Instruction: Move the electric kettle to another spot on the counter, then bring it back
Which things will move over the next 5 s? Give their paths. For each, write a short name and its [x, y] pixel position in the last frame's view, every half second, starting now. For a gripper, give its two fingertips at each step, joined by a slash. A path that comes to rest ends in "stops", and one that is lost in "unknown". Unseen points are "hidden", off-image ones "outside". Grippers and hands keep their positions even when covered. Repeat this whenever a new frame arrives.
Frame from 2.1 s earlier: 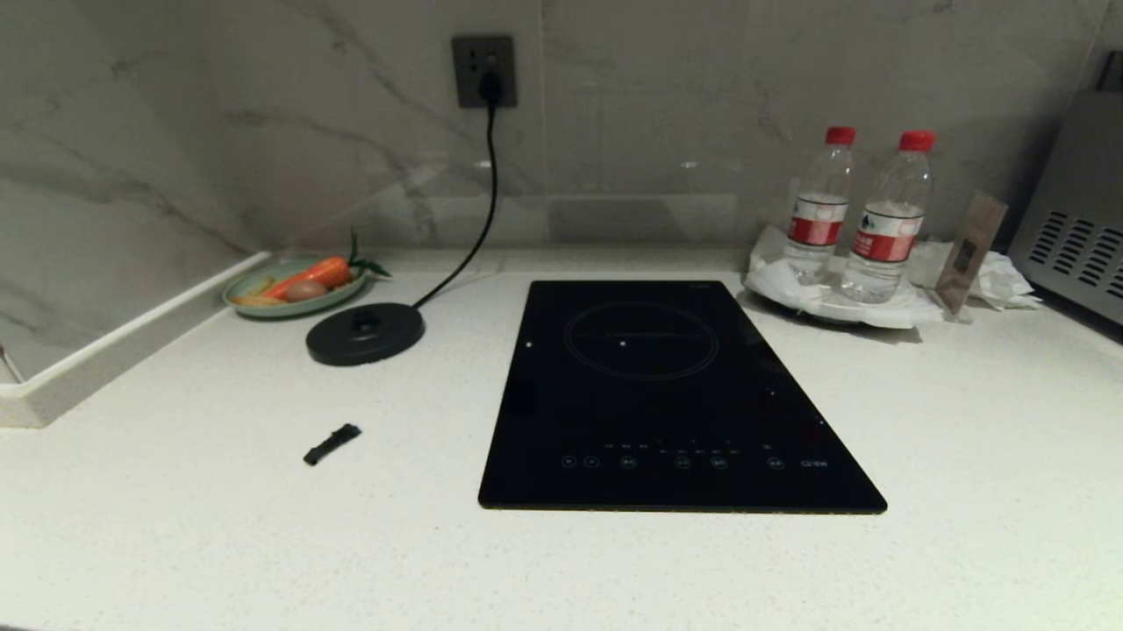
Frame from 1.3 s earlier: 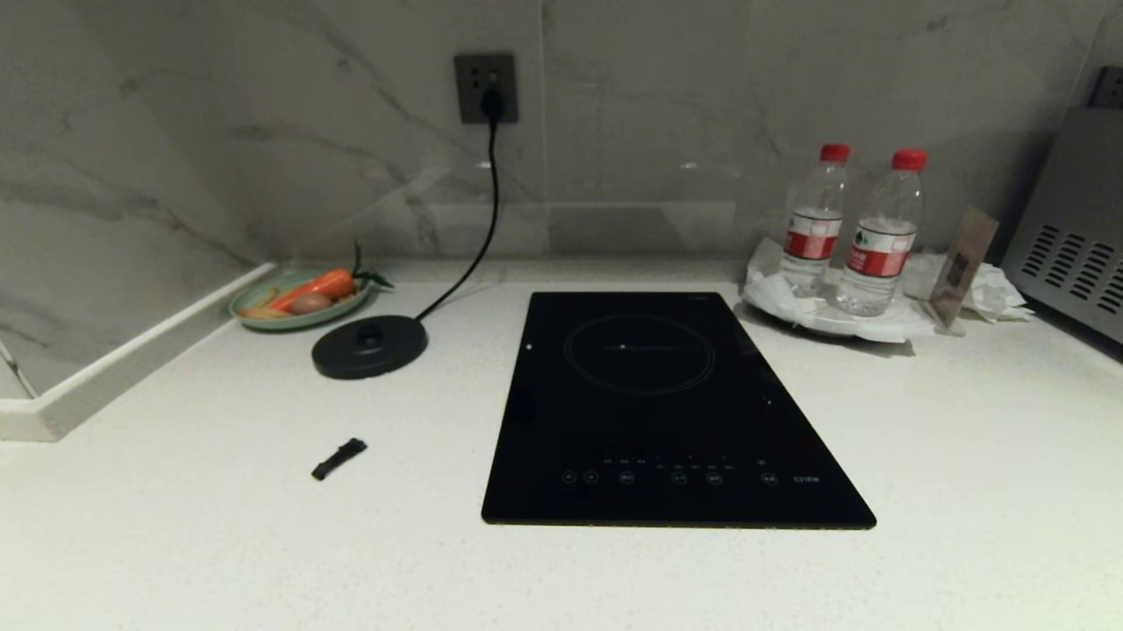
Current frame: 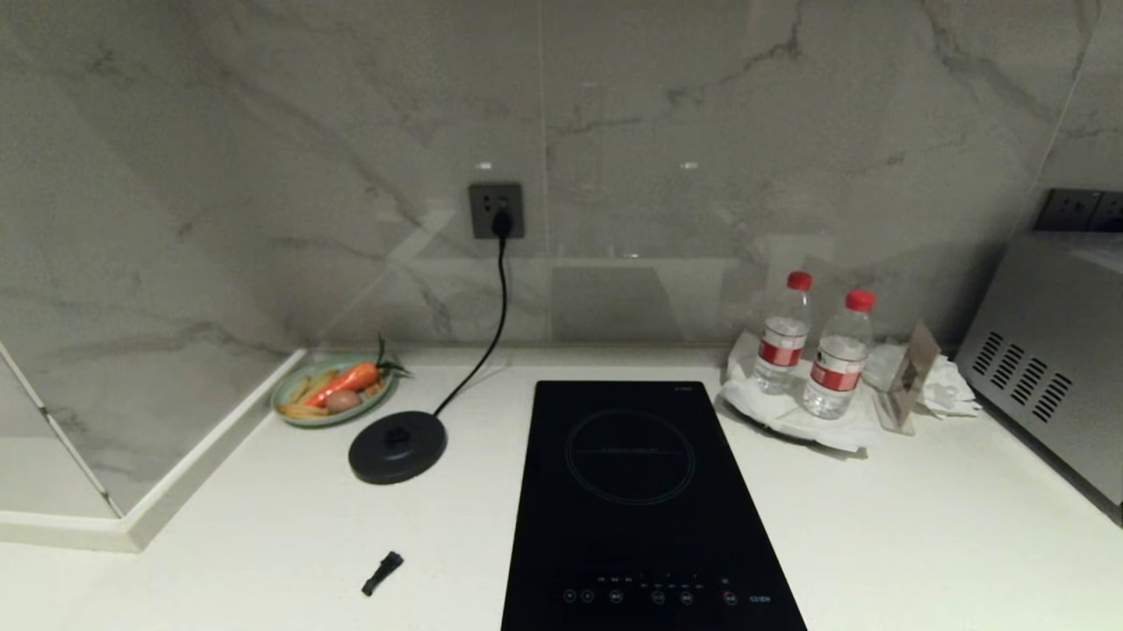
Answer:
round black kettle base: [397, 447] [403, 462] [406, 475] [408, 483] [409, 487] [454, 482] [529, 472] [605, 462] [738, 490] [900, 537] [980, 560]

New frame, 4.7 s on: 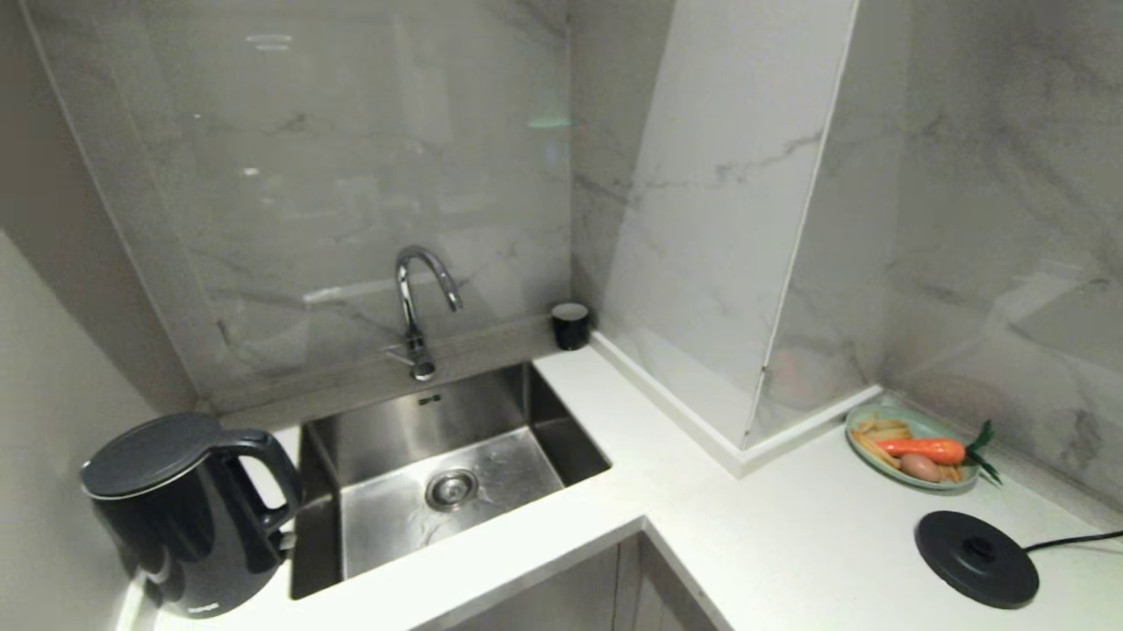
robot's left gripper: outside outside [44, 582]/[49, 583] [229, 477]/[232, 477] [293, 511]/[296, 510] [295, 517]/[345, 505] [295, 489]/[369, 473] [296, 472]/[375, 455] [297, 463]/[377, 445] [305, 455]/[383, 438] [300, 452]/[377, 433]

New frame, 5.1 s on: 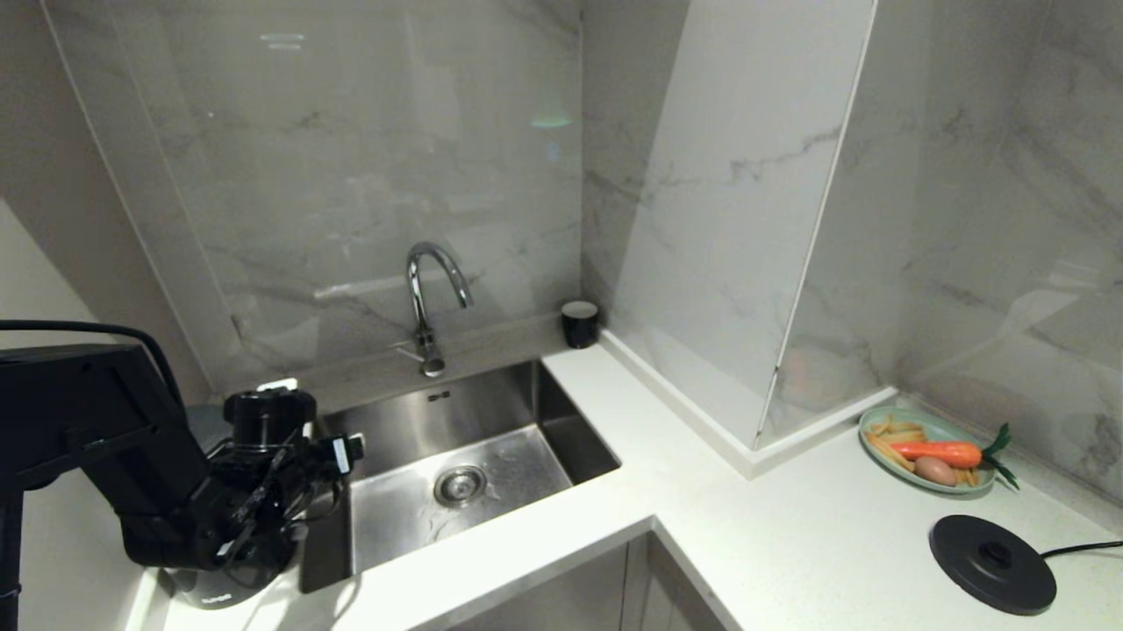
black electric kettle: [205, 508] [209, 505] [212, 498] [215, 500] [203, 477] [197, 471] stops
round black kettle base: [993, 564] [993, 564] [993, 564] [993, 564] [993, 564] [993, 564] [993, 564] [993, 564] [993, 564] [993, 564] [966, 552]
robot's left gripper: [300, 450]/[377, 431] [311, 432]/[368, 419] [331, 428]/[347, 425] [324, 414]/[342, 410] [316, 388]/[337, 385] [315, 376]/[338, 373] stops

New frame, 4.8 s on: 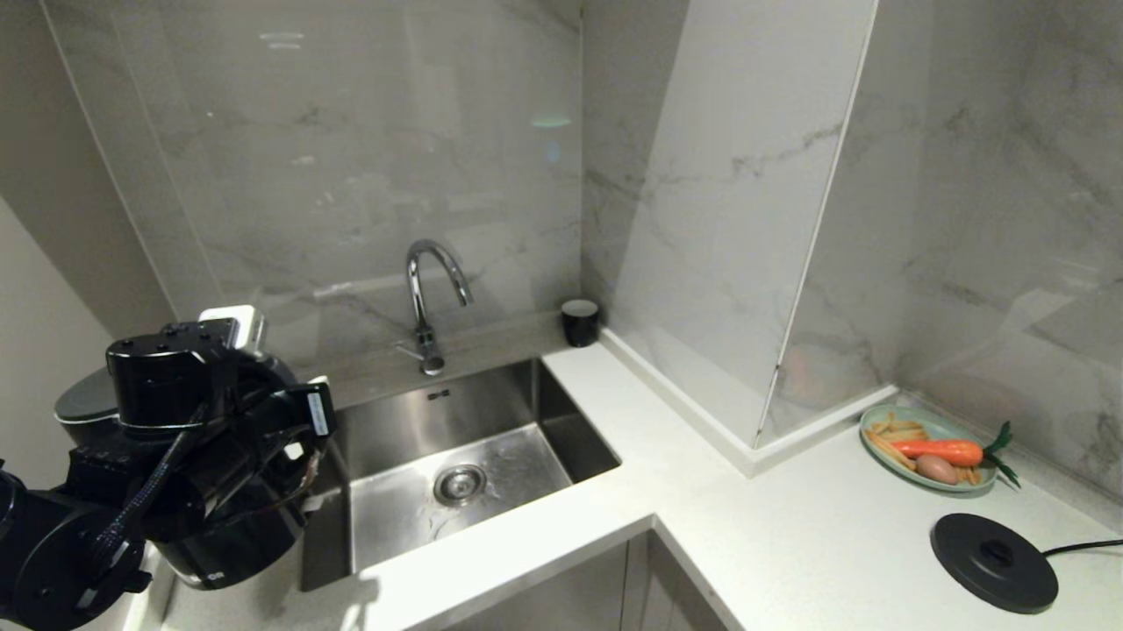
black electric kettle: [191, 470] [186, 471] [189, 473] [192, 475] [196, 479] [230, 479] [320, 451] [391, 396] [412, 401] [433, 405] [452, 408]
round black kettle base: [993, 564] [926, 533] [777, 507] [622, 482] [495, 466] [461, 473] stops
robot's left gripper: [315, 373]/[338, 371] [315, 372]/[337, 370] [316, 373]/[339, 371] [314, 377]/[337, 374] [313, 378]/[336, 375] [329, 378]/[352, 376] [423, 371]/[447, 373] [489, 309]/[511, 309] [534, 311]/[553, 311] [529, 338]/[545, 339] [528, 358]/[544, 359]

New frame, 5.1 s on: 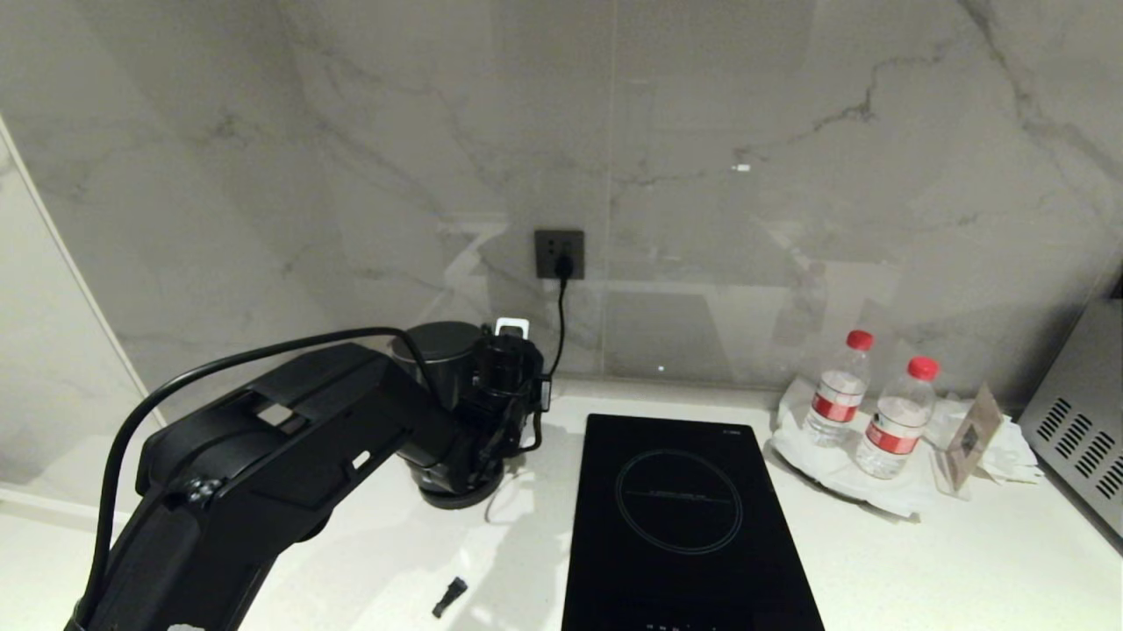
black electric kettle: [454, 408] [458, 415] [456, 417] [454, 419] [448, 421] [440, 422] stops
robot's left gripper: [530, 361]/[546, 362] [539, 364]/[555, 365] [535, 370]/[551, 371] [526, 372]/[558, 374] [513, 374]/[567, 378] [502, 393]/[563, 398] [499, 396]/[563, 399] [498, 410]/[563, 411] [492, 422]/[559, 424] [474, 430]/[545, 432] [456, 422]/[536, 425]

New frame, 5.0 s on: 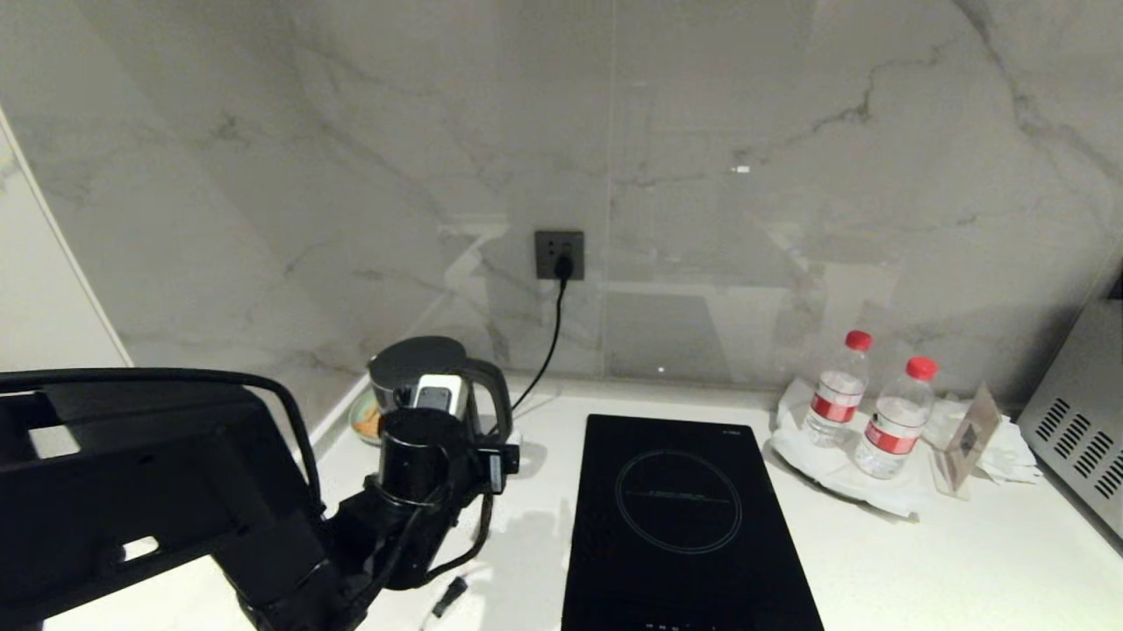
robot's left gripper: [456, 422]/[536, 425] [403, 398]/[491, 396] [364, 372]/[384, 370] [309, 371]/[312, 371] [190, 417]/[194, 417] [99, 433]/[102, 434] outside outside outside outside outside

